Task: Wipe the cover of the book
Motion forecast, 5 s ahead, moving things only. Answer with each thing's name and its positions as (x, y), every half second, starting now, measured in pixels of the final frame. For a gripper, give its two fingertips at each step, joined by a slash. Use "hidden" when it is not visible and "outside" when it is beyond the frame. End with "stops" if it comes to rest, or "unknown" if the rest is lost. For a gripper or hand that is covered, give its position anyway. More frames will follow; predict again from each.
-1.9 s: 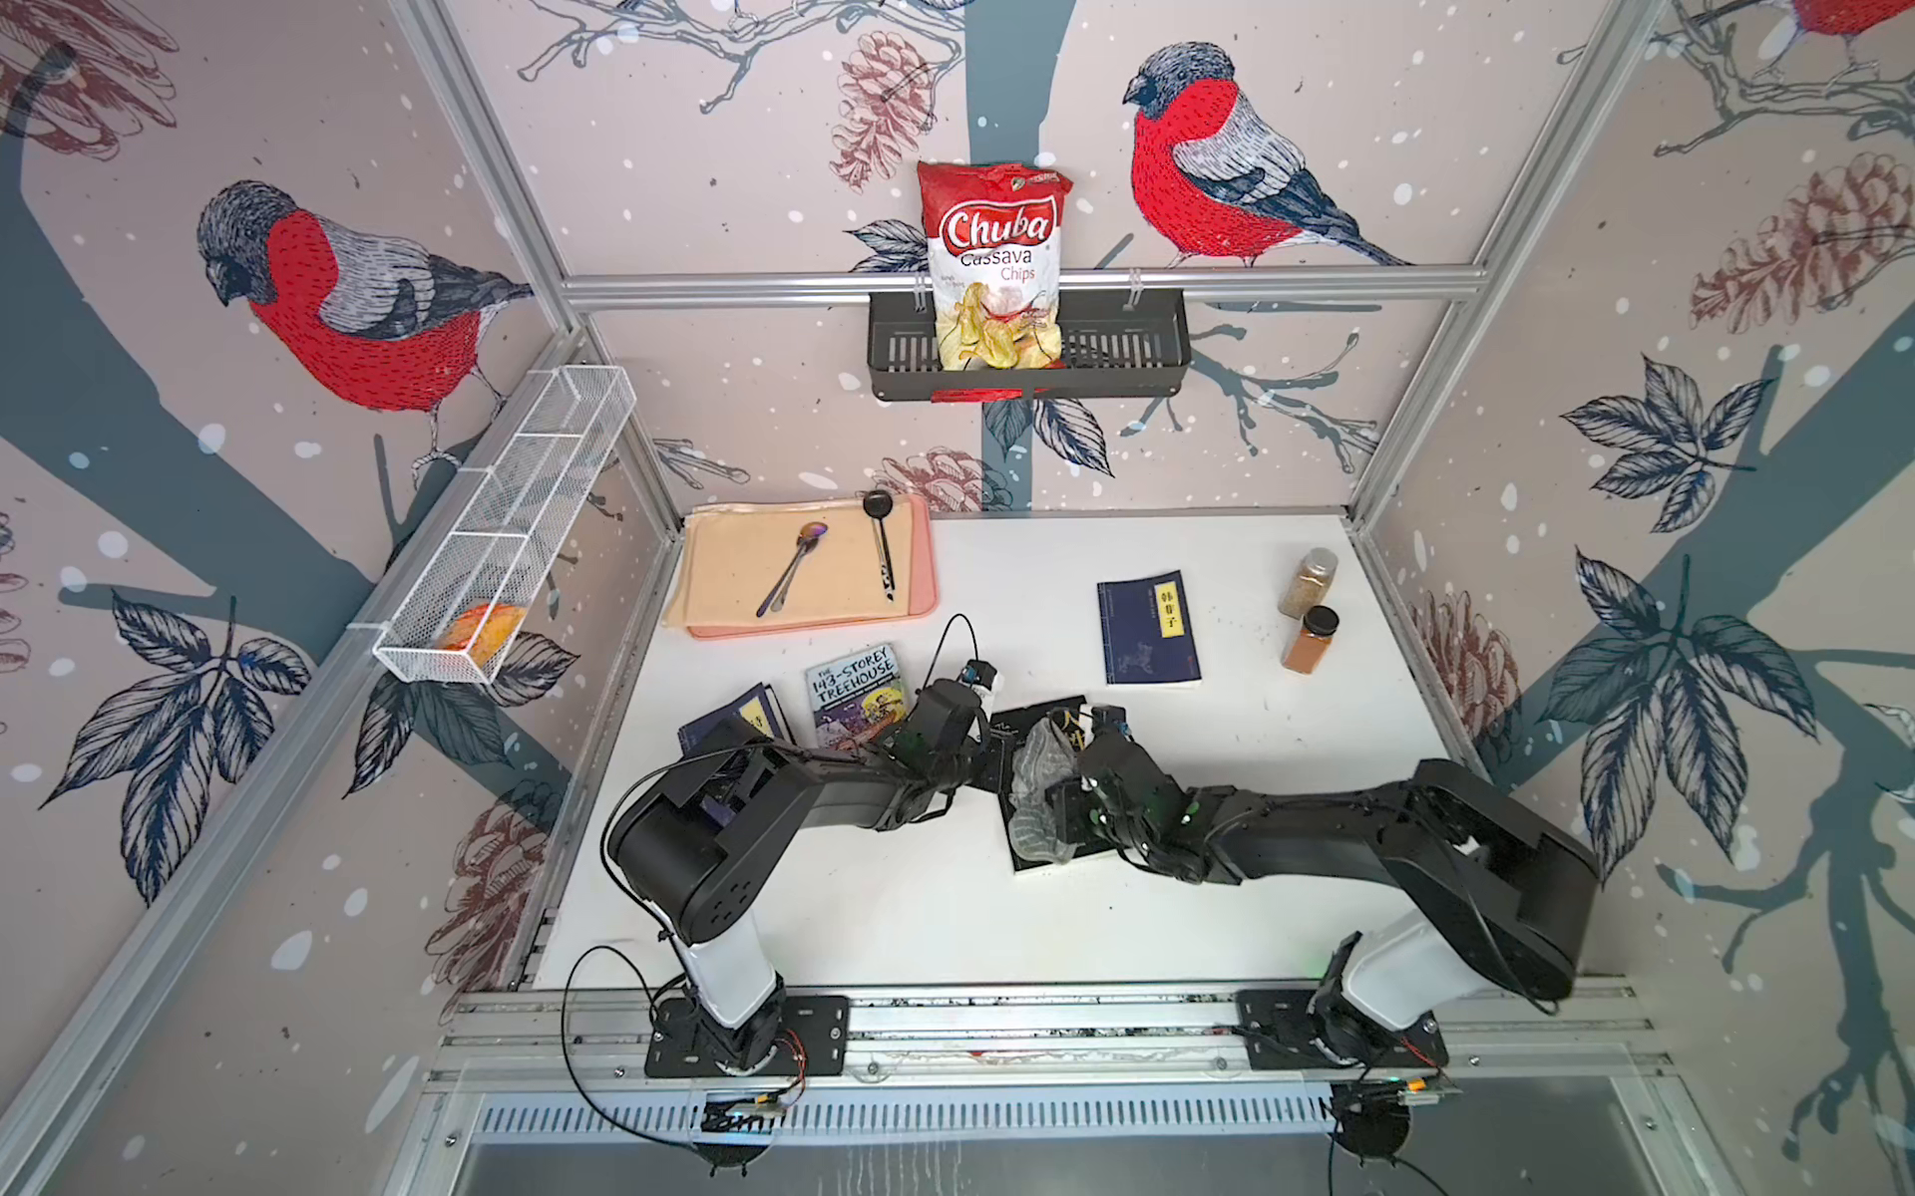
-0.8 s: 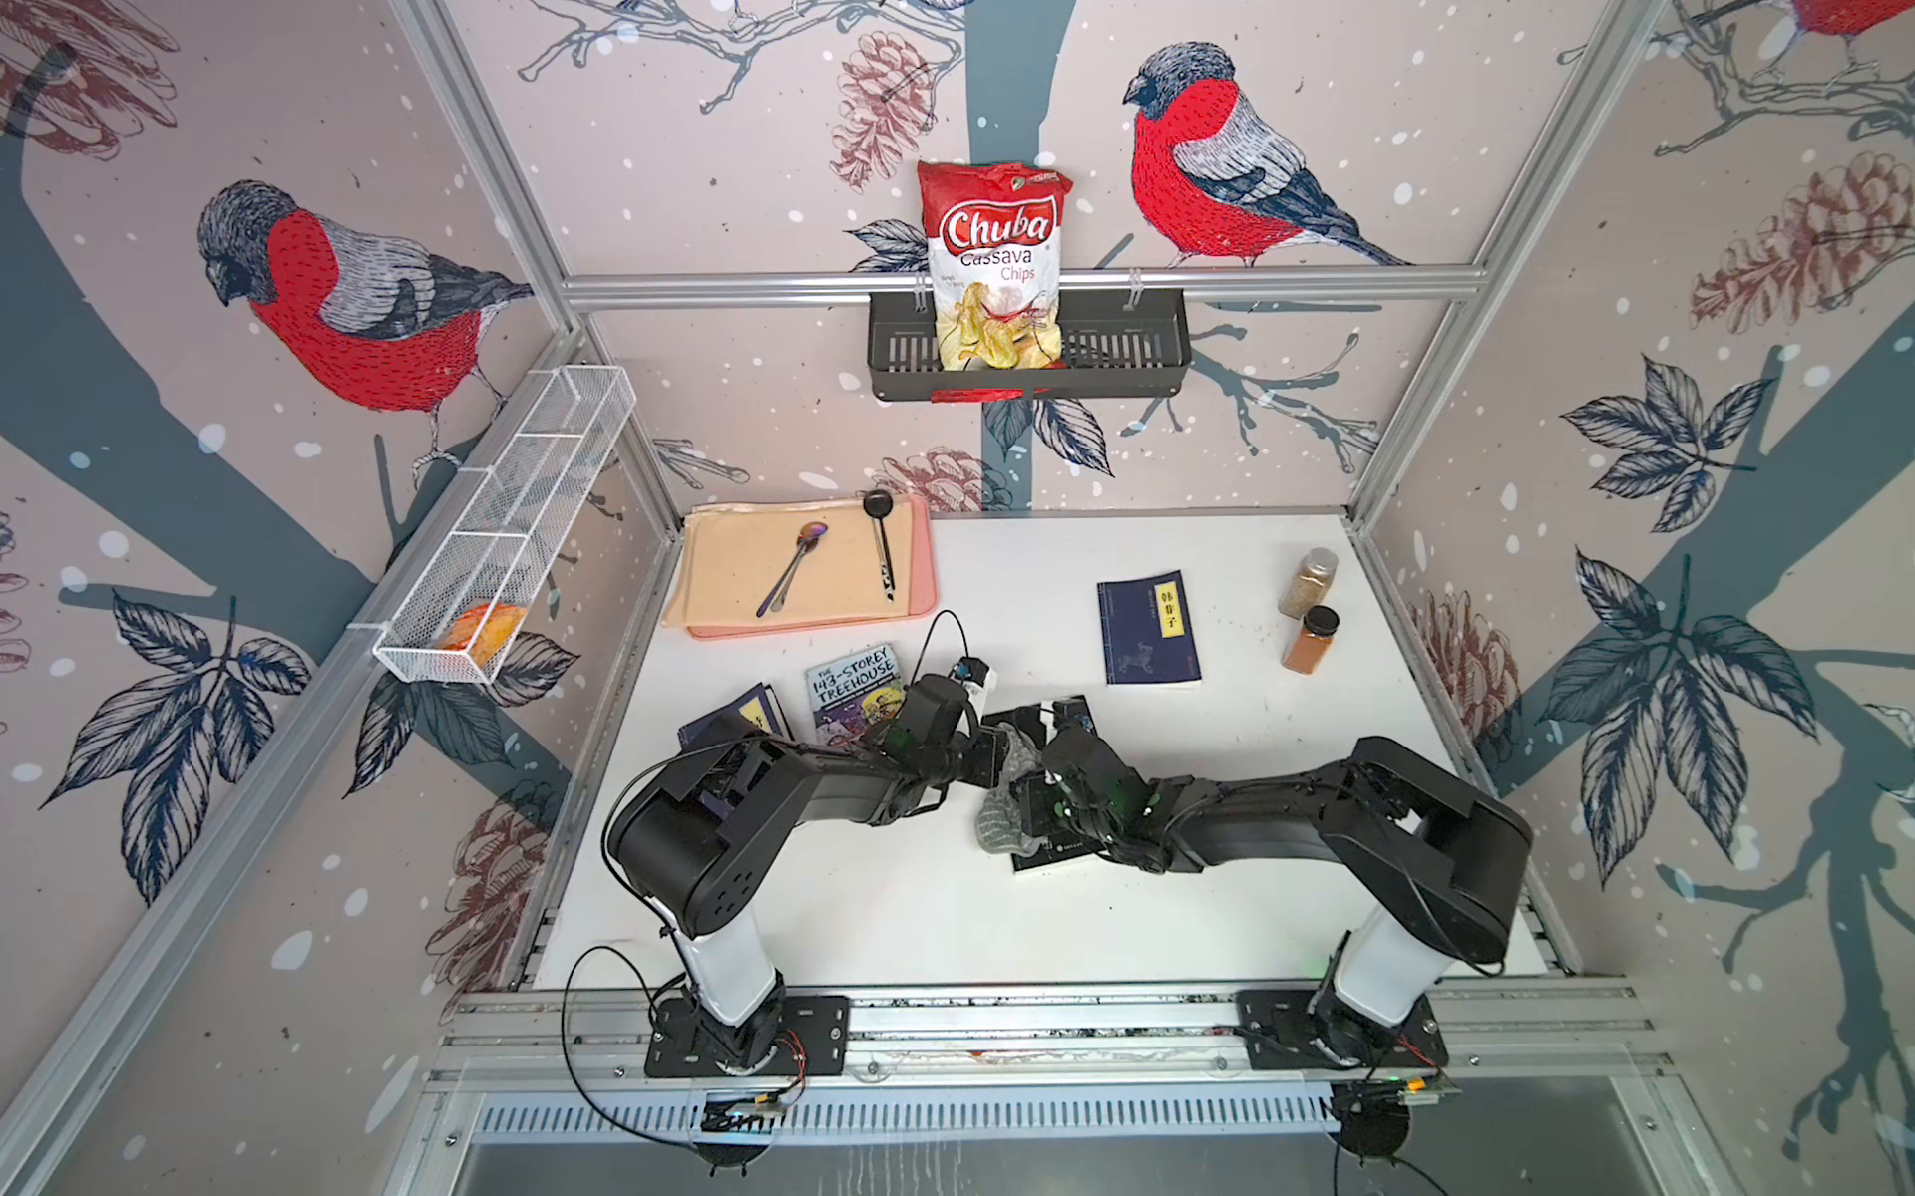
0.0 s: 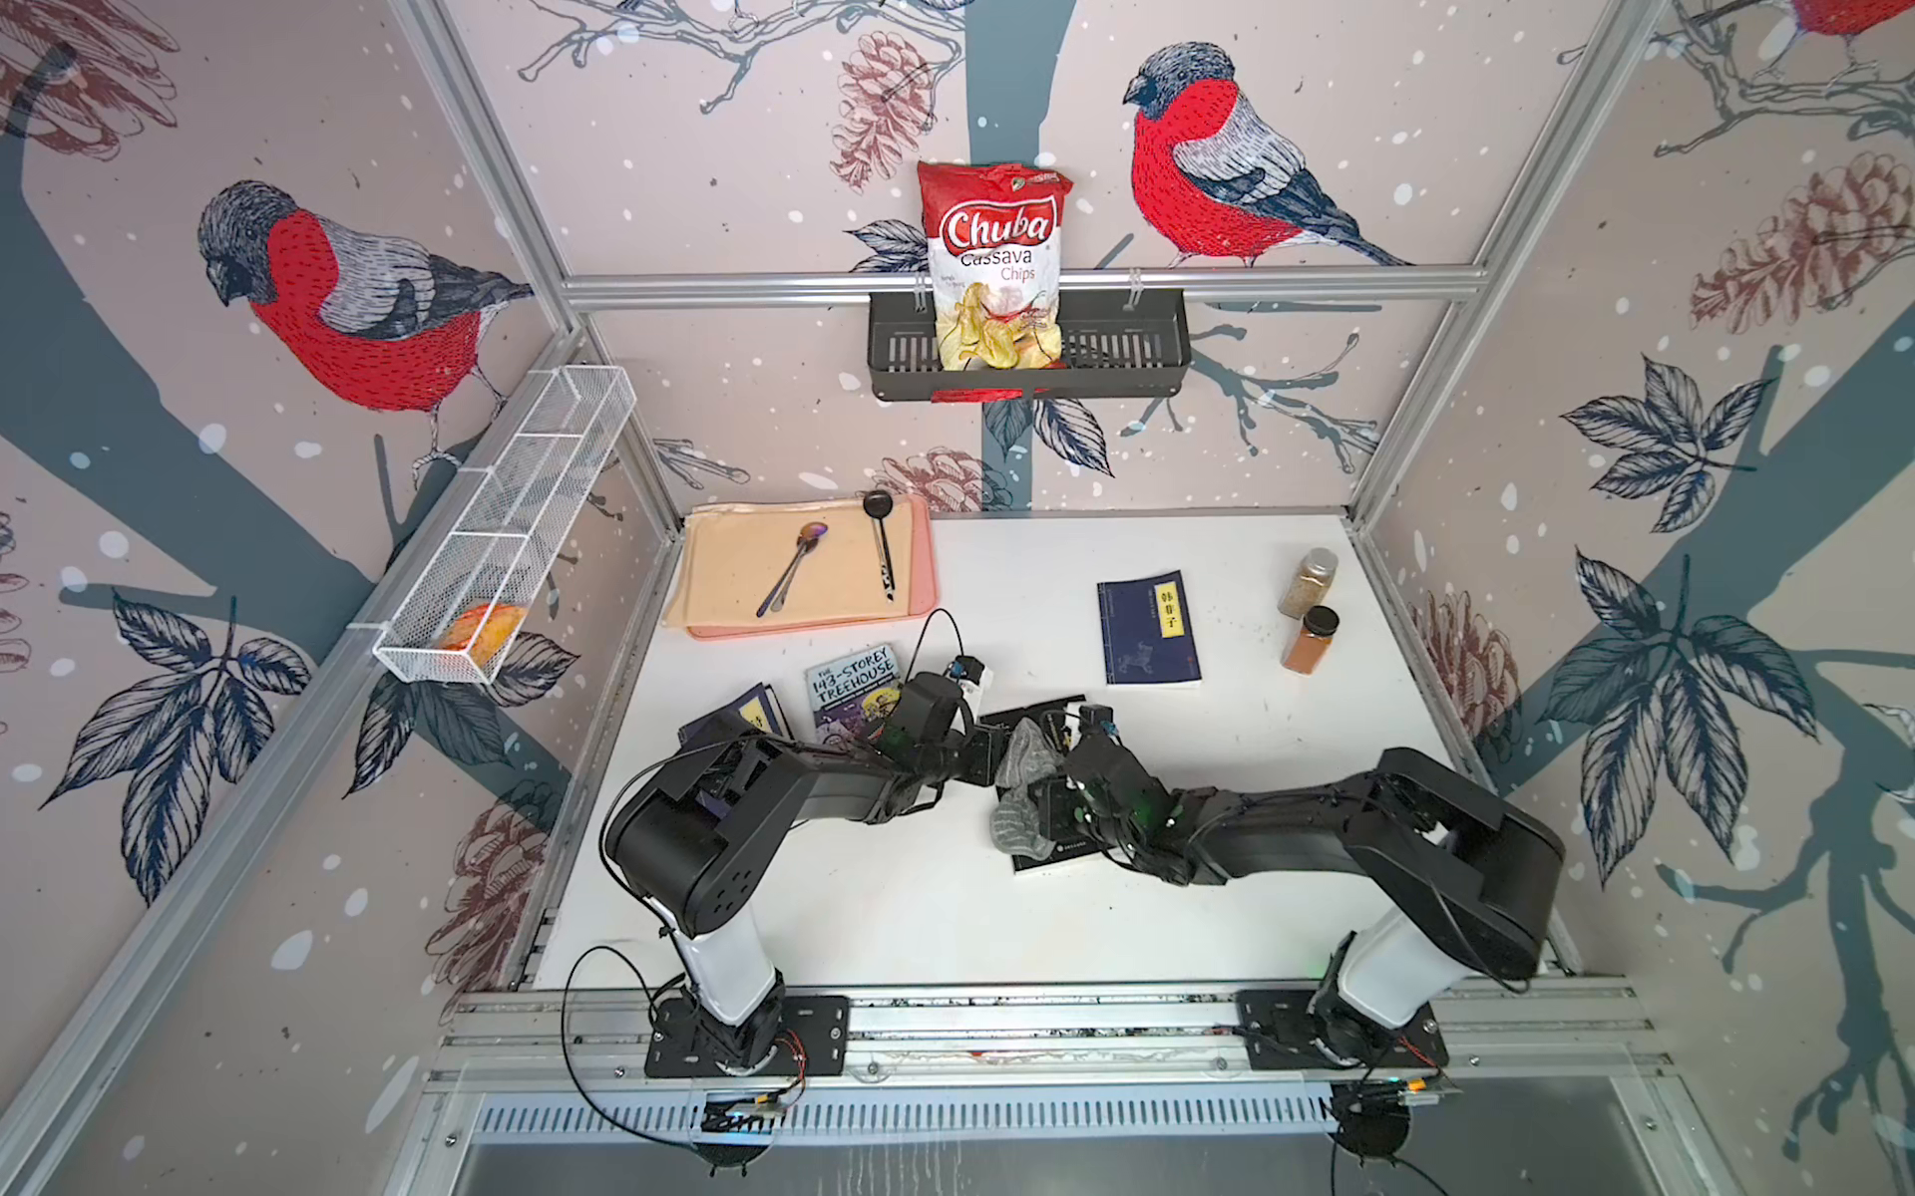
gray cloth: (1026, 789) (1034, 764) (1045, 781) (1029, 761) (1029, 772) (1040, 770) (1070, 774) (1073, 771) (1058, 762) (1043, 753) (1031, 742)
robot's left gripper: (1001, 747)/(1002, 747) (999, 747)/(1000, 747) (999, 746)/(999, 746) (994, 746)/(995, 746) (993, 745)/(994, 745) (975, 758)/(976, 759) (994, 736)/(994, 736) (1018, 746)/(1019, 746) (1003, 817)/(1004, 817) (1022, 818)/(1022, 818) (1021, 834)/(1022, 834)
robot's right gripper: (1030, 794)/(1036, 793) (1069, 791)/(1074, 791) (1057, 791)/(1063, 790) (1013, 743)/(1018, 742) (1037, 779)/(1042, 778) (1015, 751)/(1020, 750) (1080, 770)/(1086, 769) (1075, 753)/(1081, 752) (1053, 747)/(1059, 746) (1044, 751)/(1050, 750) (1028, 763)/(1034, 762)

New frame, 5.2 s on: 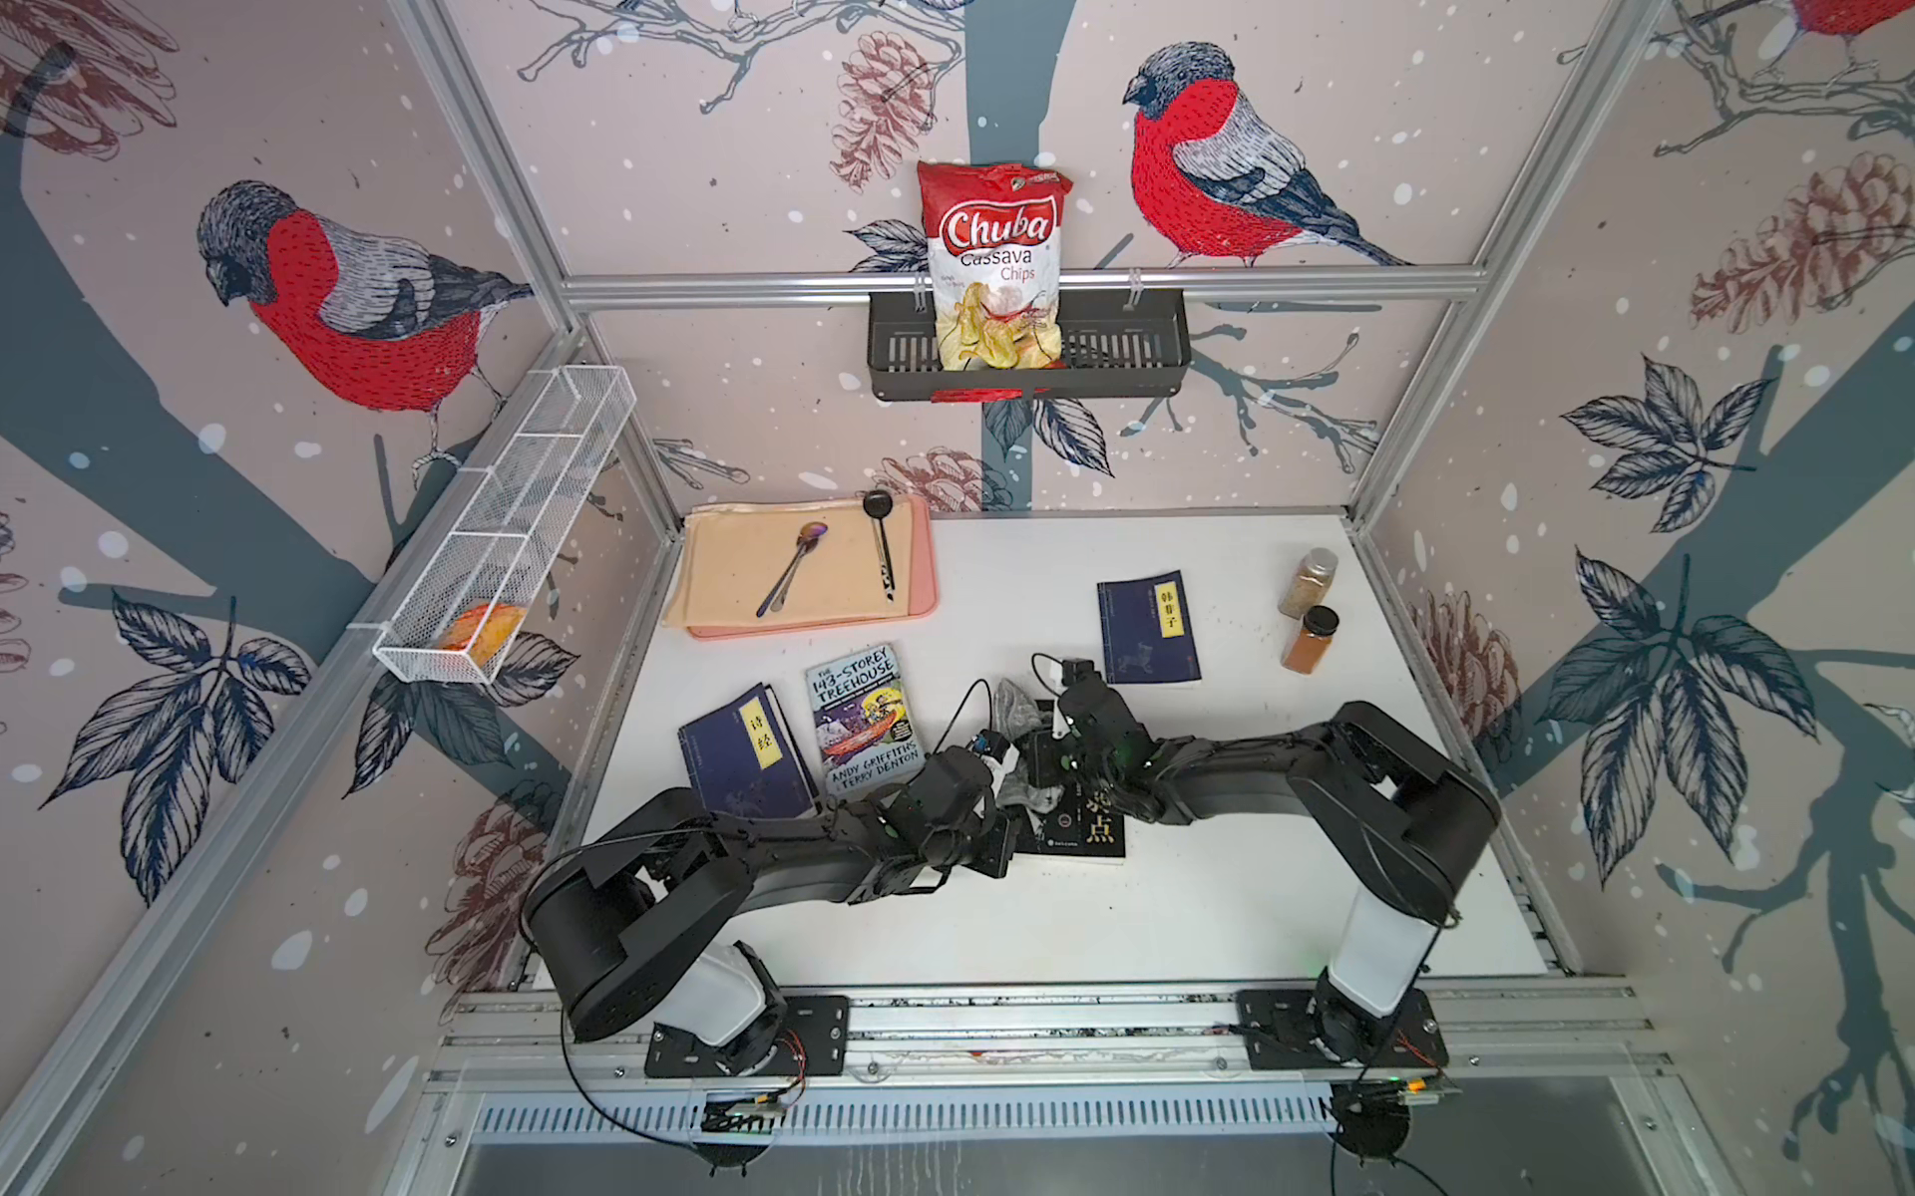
black book with gold characters: (1068, 777) (1068, 777) (1068, 771) (1065, 764) (1061, 755) (1060, 747) (1059, 742) (1059, 742) (1058, 742) (1050, 737) (1027, 713)
gray cloth: (1026, 739) (1029, 745) (1026, 700) (1035, 731) (1069, 743) (1125, 736) (1170, 730) stops
robot's left gripper: (1022, 833)/(1022, 834) (1026, 830)/(1027, 830) (1030, 824)/(1031, 824) (1032, 823)/(1033, 823) (1024, 831)/(1024, 832) (1029, 821)/(1030, 821) (1070, 744)/(1103, 757) (1074, 749)/(1114, 765) (1030, 750)/(1073, 765) (989, 770)/(1024, 778) (971, 744)/(988, 746)
robot's right gripper: (1019, 745)/(1025, 744) (1021, 753)/(1026, 752) (1017, 708)/(1022, 708) (1028, 769)/(1033, 768) (1030, 703)/(1035, 703) (1109, 685)/(1122, 686) (1185, 715)/(1225, 726) (1180, 705)/(1231, 717) (1130, 744)/(1165, 746) (1093, 779)/(1118, 778) (1051, 740)/(1070, 739)

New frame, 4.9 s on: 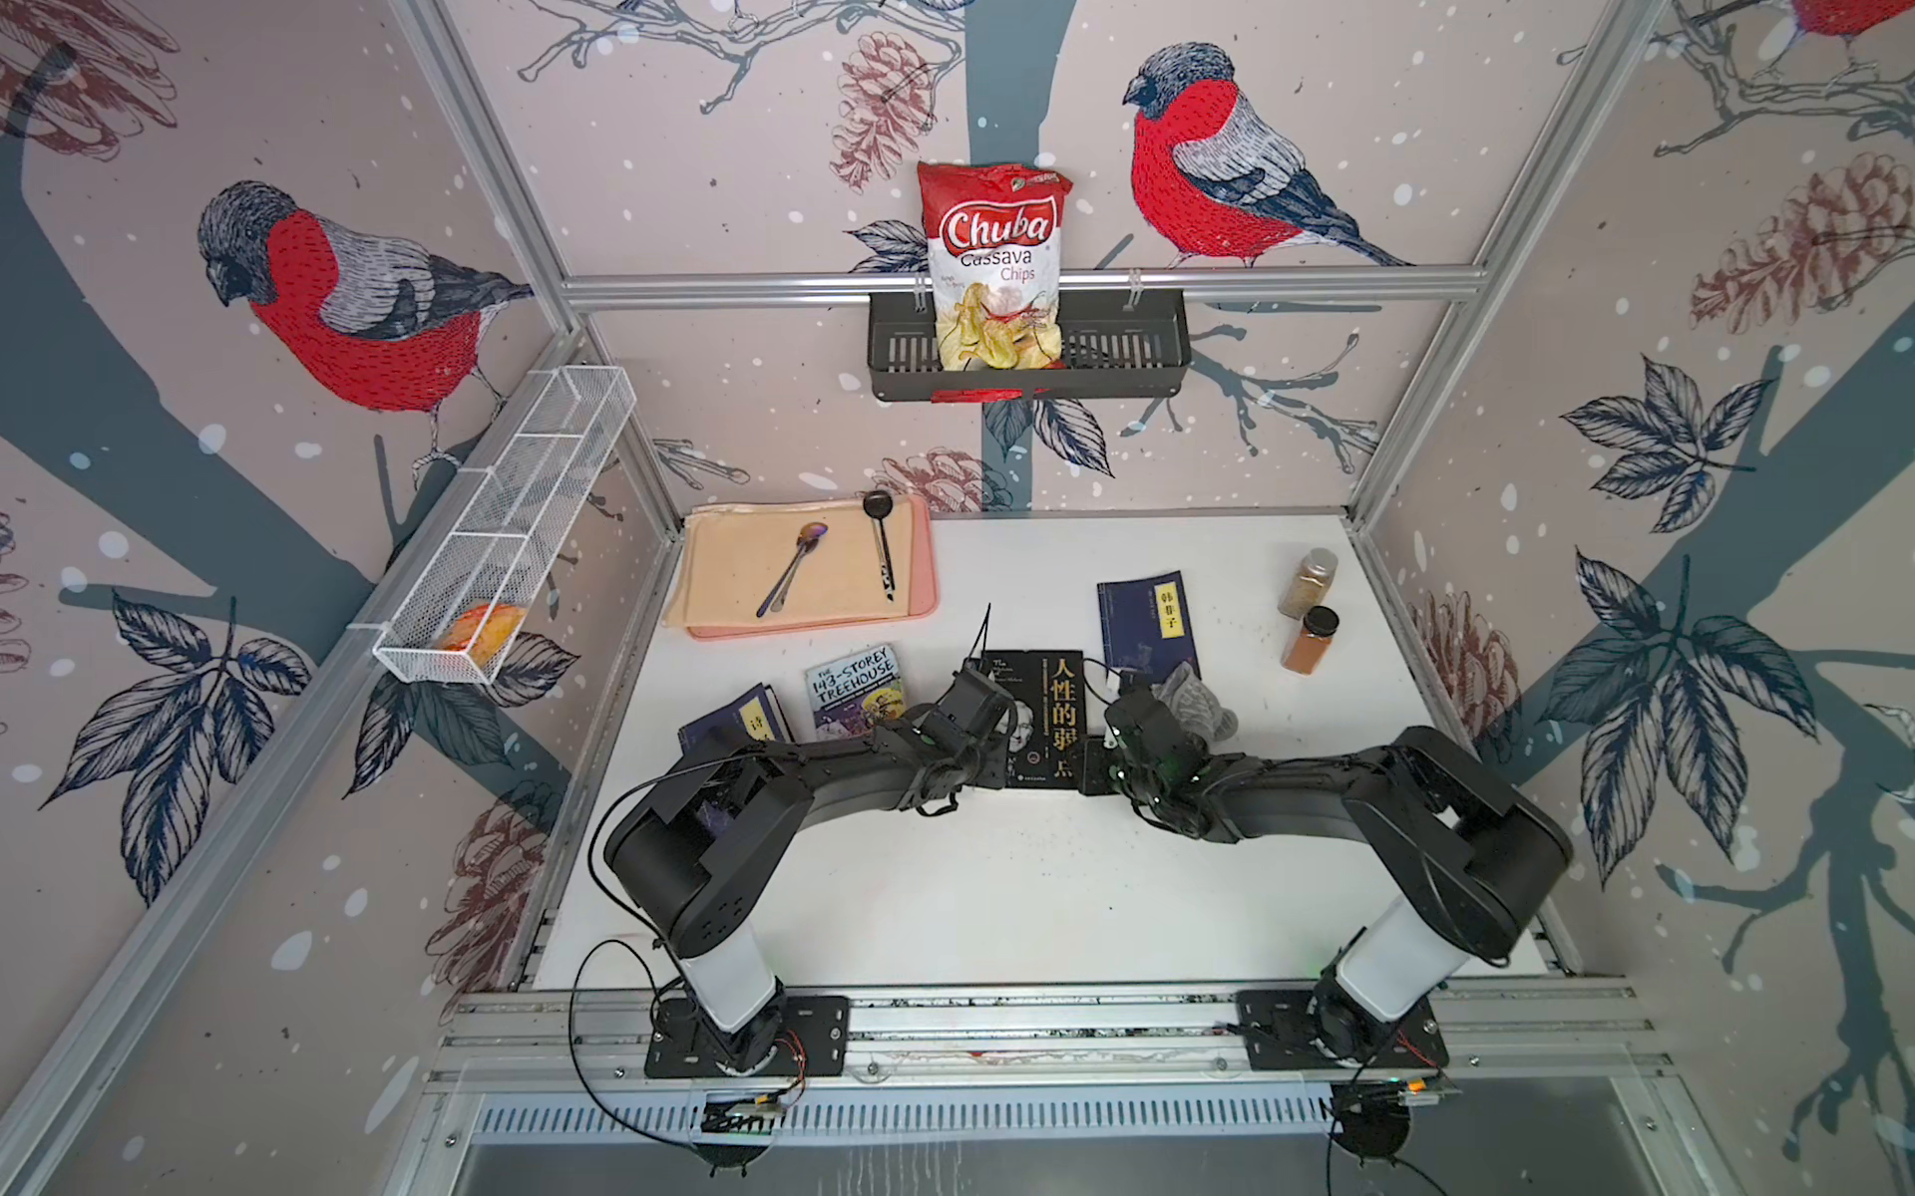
black book with gold characters: (1035, 721) (996, 685) stops
gray cloth: (1185, 724) (1179, 727) (1179, 727) (1179, 727) (1179, 733) (1178, 740) (1175, 789) (1182, 874) (1181, 875) (1177, 871) (1166, 834)
navy book with yellow label: (1146, 628) (1146, 628) (1146, 628) (1146, 628) (1146, 628) (1144, 632) (1128, 675) (1117, 746) stops
robot's left gripper: (980, 750)/(999, 753) (948, 725)/(965, 726) (934, 717)/(969, 722) (964, 681)/(1007, 687) (1075, 632)/(1113, 637) (1091, 649)/(1128, 652) (1080, 708)/(1096, 709) (1090, 810)/(1115, 818) (1053, 748)/(1091, 758) (1041, 741)/(1079, 753) (1055, 750)/(1087, 761)
robot's right gripper: (1062, 752)/(1082, 751) (1022, 708)/(1041, 706) (1007, 705)/(1027, 702) (1058, 675)/(1097, 672) (1162, 636)/(1210, 645) (1154, 654)/(1191, 661) (1136, 707)/(1165, 708) (1129, 757)/(1180, 757) (1146, 797)/(1204, 800) (1173, 824)/(1176, 825) (1169, 698)/(1175, 699)

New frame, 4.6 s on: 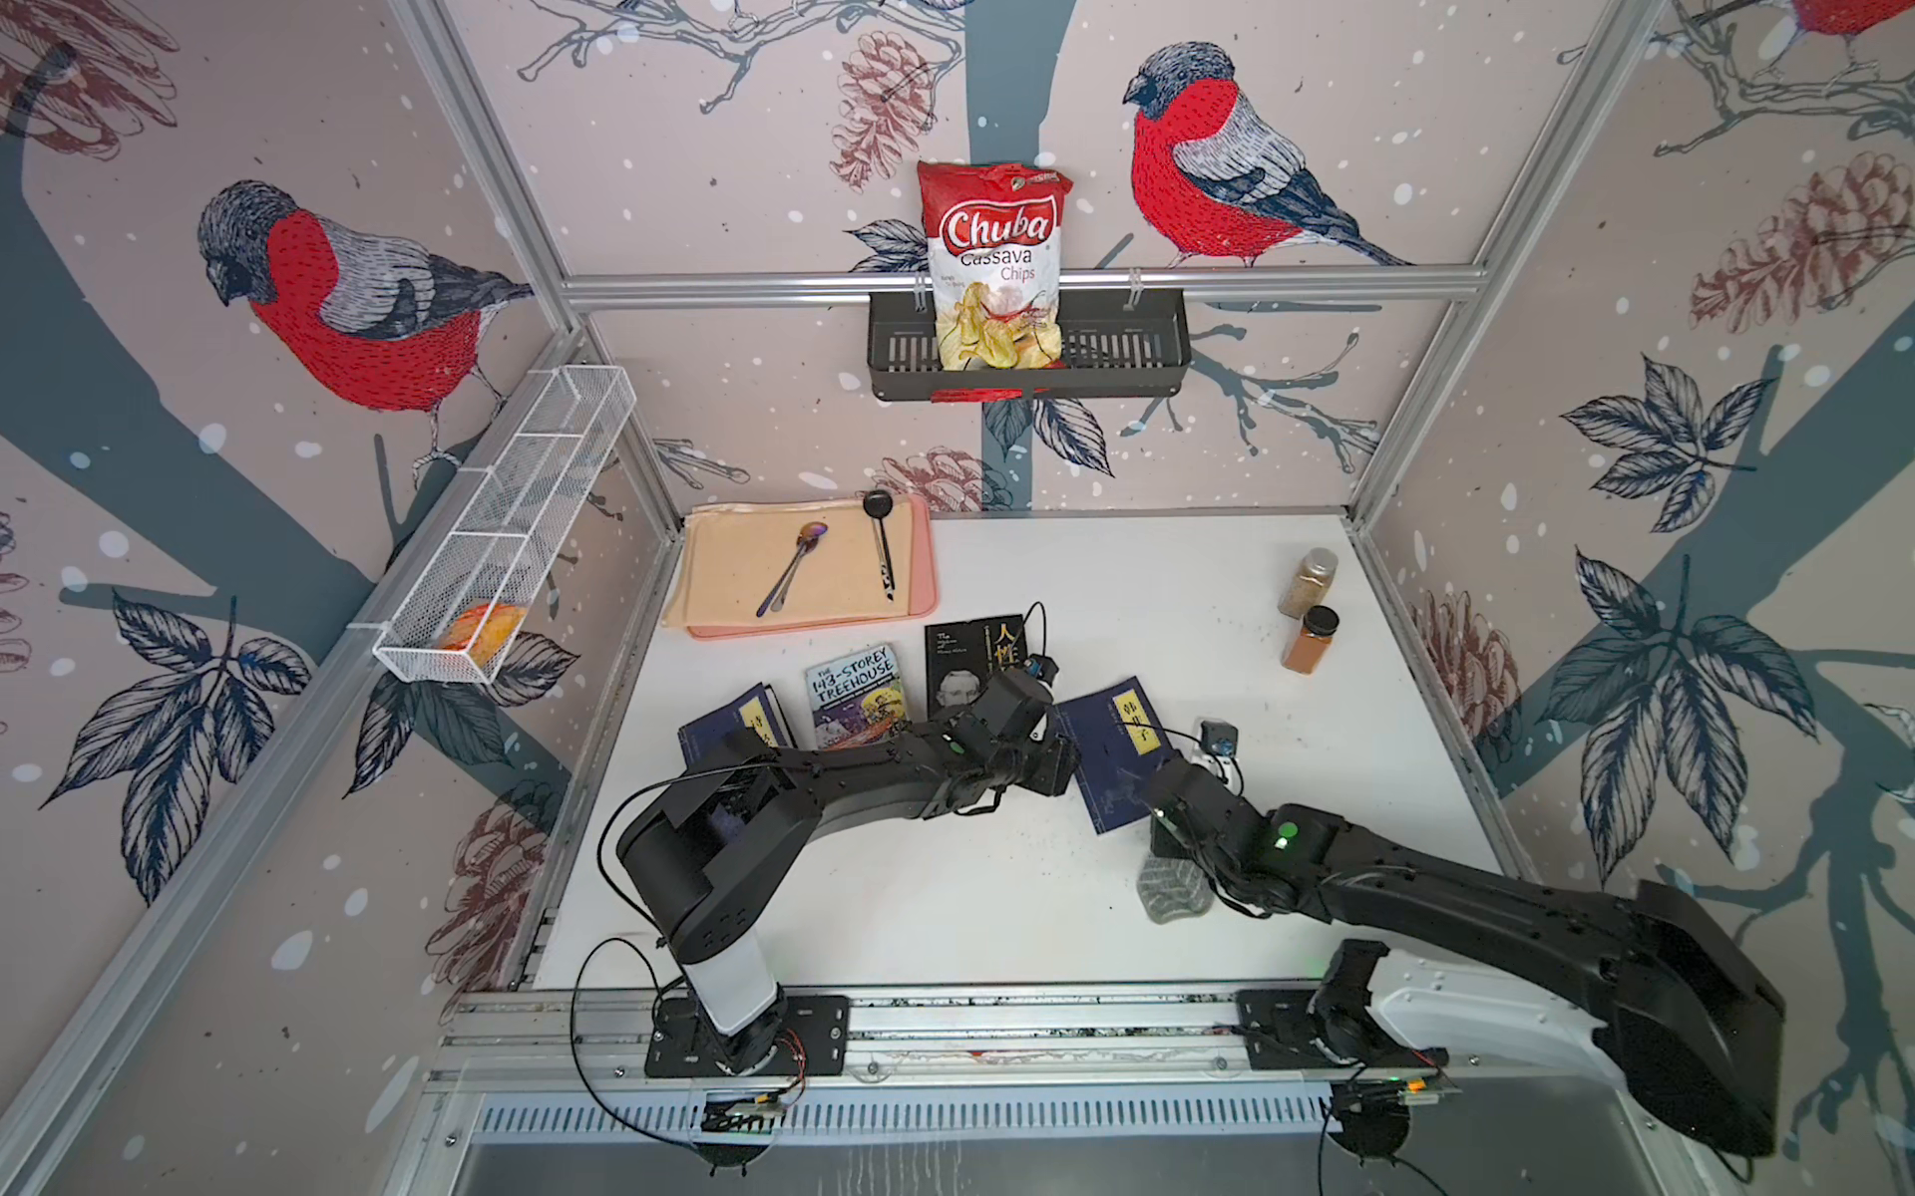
gray cloth: (1176, 870) (1164, 825) (1152, 780) (1158, 777) (1155, 759) (1145, 750) (1136, 738) (1128, 727) (1133, 742) (1120, 737) (1113, 746)
robot's left gripper: (1042, 744)/(1079, 756) (1061, 751)/(1089, 761) (1073, 729)/(1099, 736) (1084, 701)/(1110, 708) (1088, 707)/(1114, 716) (1102, 697)/(1132, 709) (1131, 706)/(1133, 707) (1154, 692)/(1155, 693) (1139, 766)/(1141, 767) (1109, 724)/(1151, 751) (1084, 730)/(1123, 754)
robot's right gripper: (1168, 802)/(1174, 803) (1152, 697)/(1158, 697) (1146, 741)/(1152, 741) (1121, 688)/(1170, 691) (1155, 756)/(1183, 757) (1142, 752)/(1145, 752) (1147, 742)/(1150, 742) (1140, 700)/(1176, 706) (1182, 690)/(1226, 700) (1167, 703)/(1210, 712) (1125, 712)/(1171, 718)

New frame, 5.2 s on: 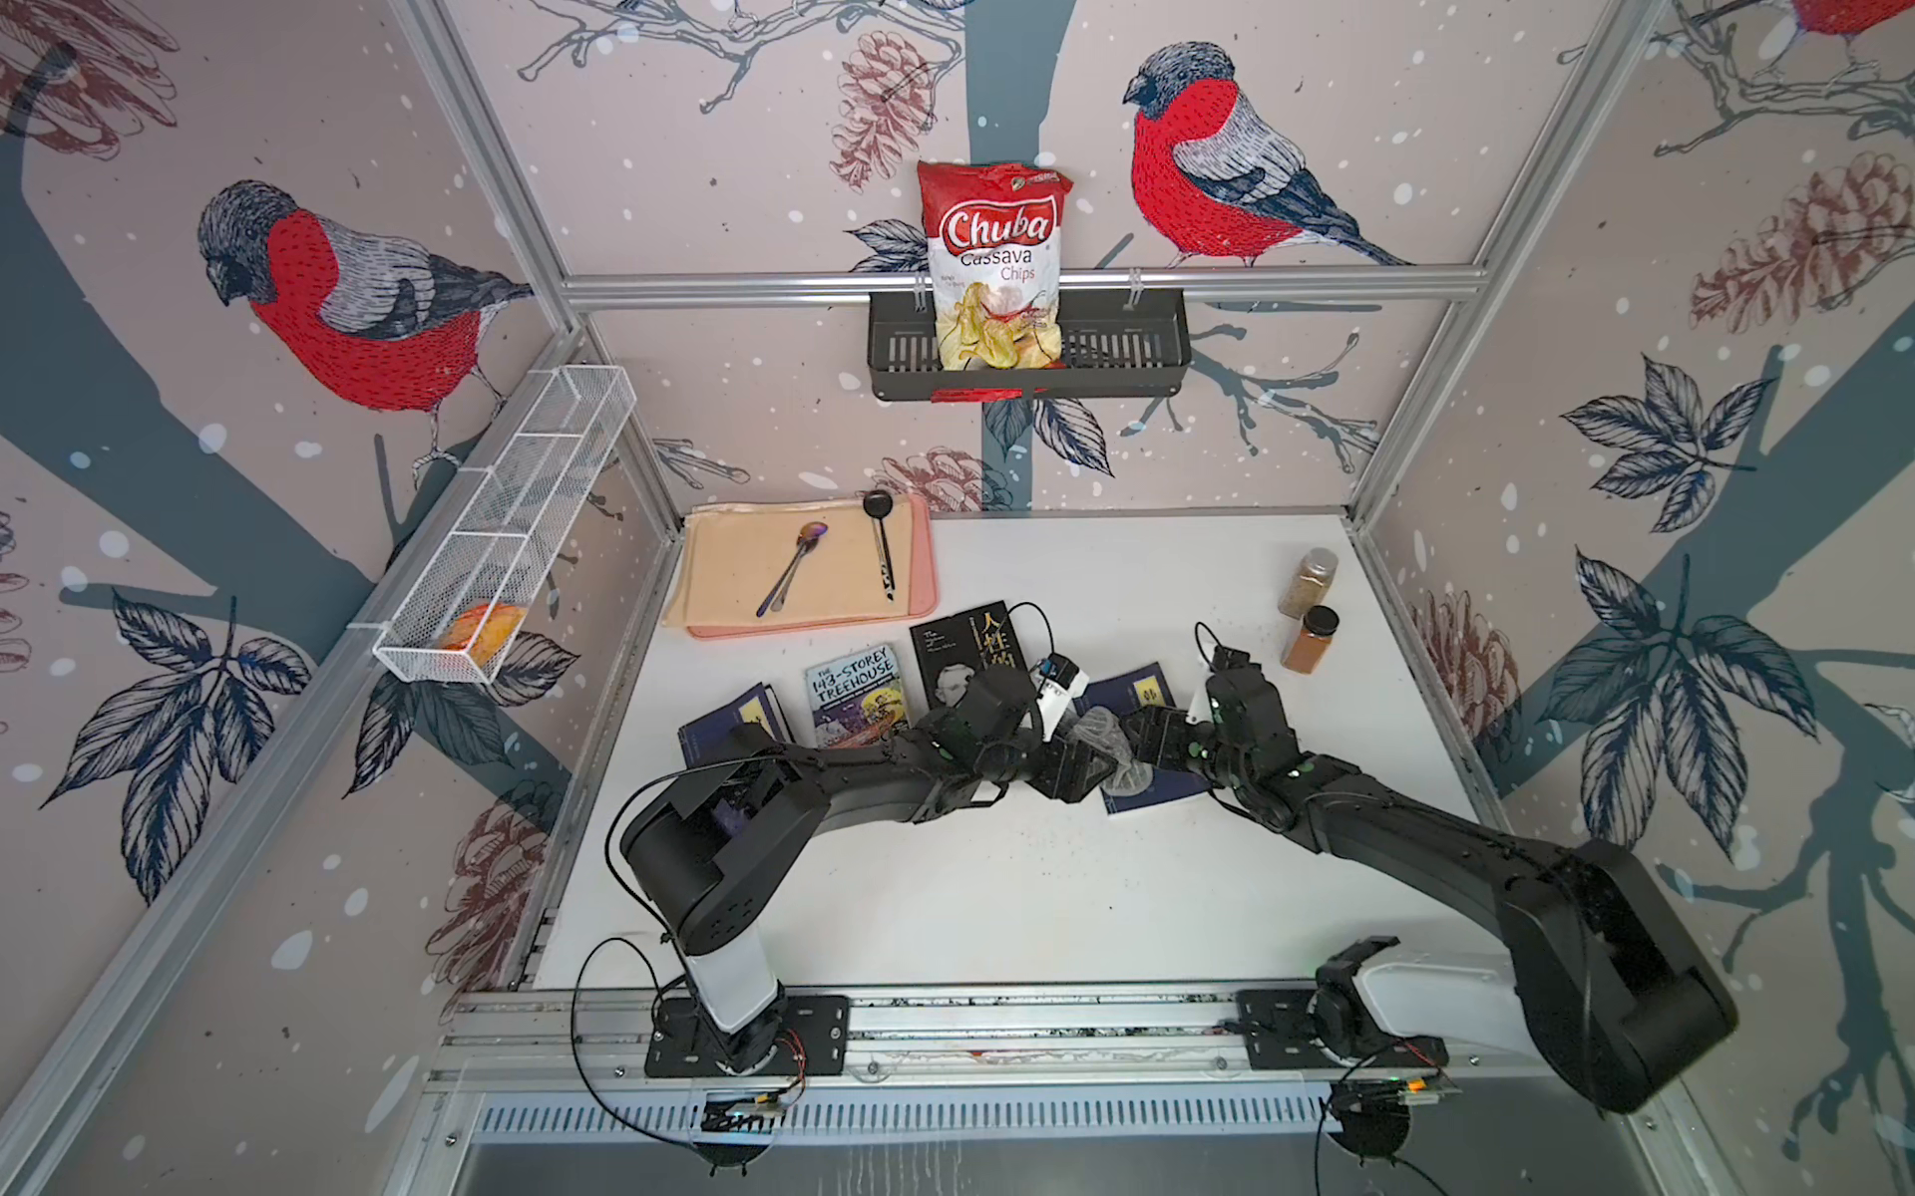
robot's left gripper: (1076, 740)/(1115, 764) (1080, 731)/(1117, 752) (1066, 710)/(1104, 729) (1056, 707)/(1093, 718) (1040, 693)/(1079, 705) (1063, 721)/(1075, 726) (1090, 691)/(1091, 692) (1154, 708)/(1155, 709) (1159, 750)/(1179, 757) (1161, 729)/(1194, 742) (1005, 702)/(1047, 710)
robot's right gripper: (1120, 718)/(1161, 724) (1102, 748)/(1141, 752) (1118, 761)/(1120, 762) (1161, 759)/(1163, 759) (1165, 763)/(1168, 764) (1167, 765)/(1170, 765) (1167, 764)/(1170, 764) (1168, 738)/(1175, 740) (1179, 733)/(1209, 743) (1189, 715)/(1225, 729) (1119, 709)/(1179, 711)

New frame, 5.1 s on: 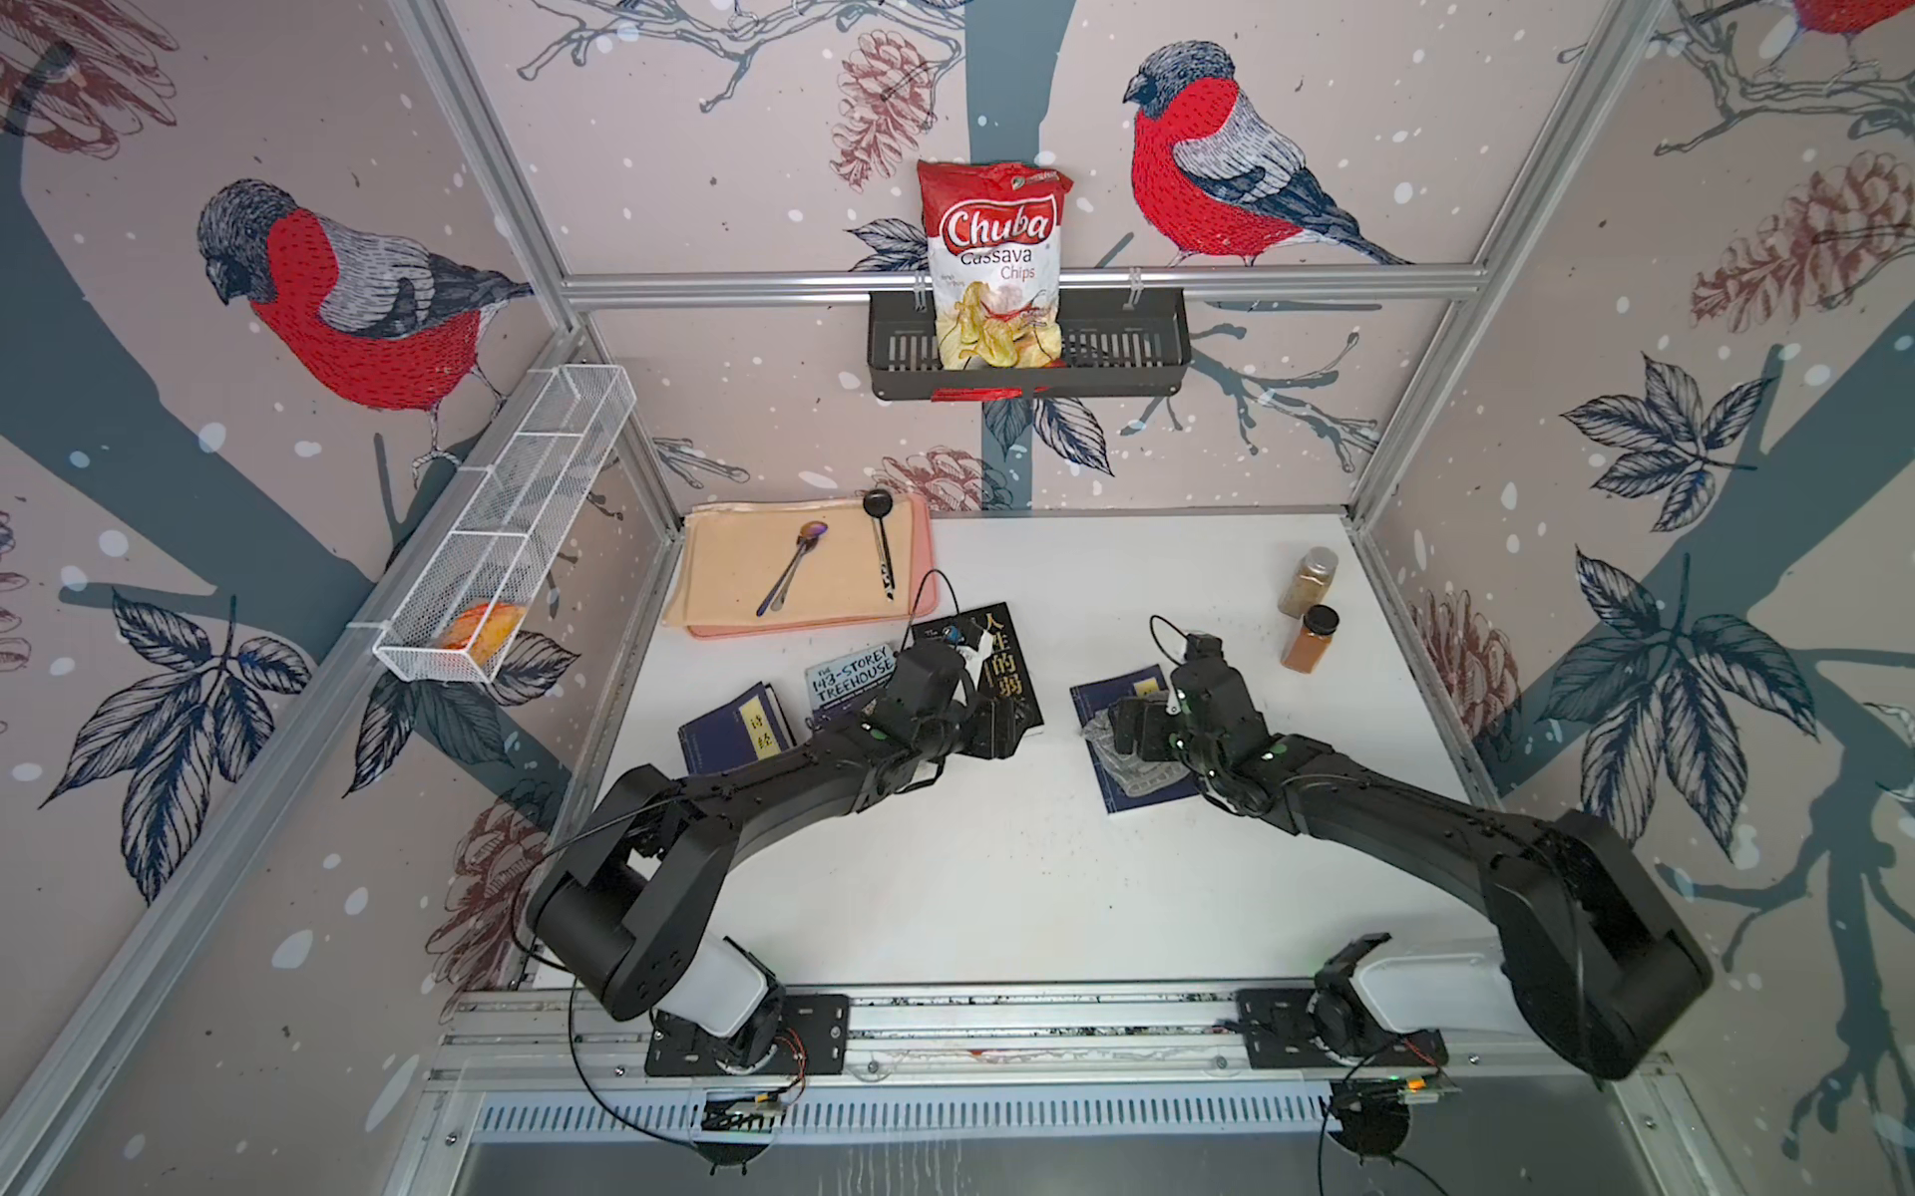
gray cloth: (1134, 747) (1134, 745) (1150, 751) (1170, 771) (1172, 783) (1160, 788) (1150, 763) (1139, 729) (1129, 713) (1128, 750) (1155, 780)
robot's left gripper: (990, 709)/(1032, 716) (978, 722)/(1020, 729) (1005, 705)/(1041, 712) (1095, 699)/(1107, 704) (1107, 701)/(1109, 702) (1100, 707)/(1102, 707) stops
robot's right gripper: (1112, 709)/(1174, 708) (1108, 734)/(1167, 729) (1139, 734)/(1144, 734) (1174, 757)/(1179, 758) (1158, 724)/(1162, 725) (1146, 758)/(1151, 758) (1141, 692)/(1145, 694) (1148, 741)/(1153, 742) (1131, 716)/(1135, 717) (1103, 692)/(1107, 693) (1151, 762)/(1156, 763)

